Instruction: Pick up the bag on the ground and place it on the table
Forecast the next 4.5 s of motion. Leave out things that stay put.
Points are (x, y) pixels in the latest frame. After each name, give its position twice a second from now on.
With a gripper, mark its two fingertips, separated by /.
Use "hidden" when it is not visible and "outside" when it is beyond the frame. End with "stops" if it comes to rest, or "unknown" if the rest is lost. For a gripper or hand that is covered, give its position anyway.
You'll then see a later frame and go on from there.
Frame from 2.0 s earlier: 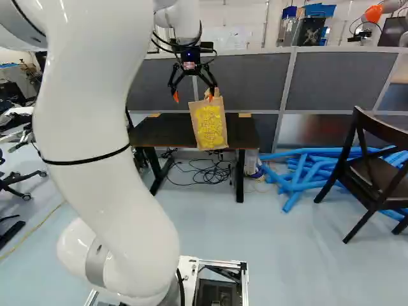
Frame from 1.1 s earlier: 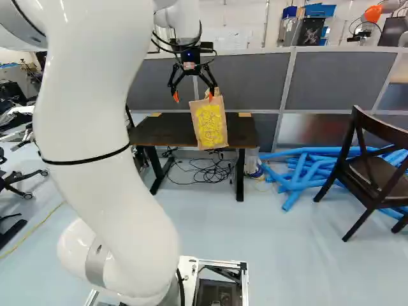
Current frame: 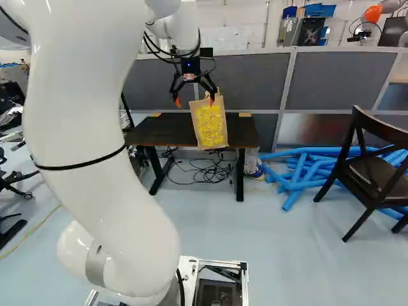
black two-finger gripper with orange tips: (179, 108)/(212, 106) (181, 113)/(212, 112) (182, 119)/(211, 117) (182, 125)/(210, 123) (181, 132)/(208, 130) (178, 140)/(205, 137) (175, 146)/(202, 144) (171, 152)/(200, 149) (170, 155)/(198, 151) (169, 156)/(198, 152)

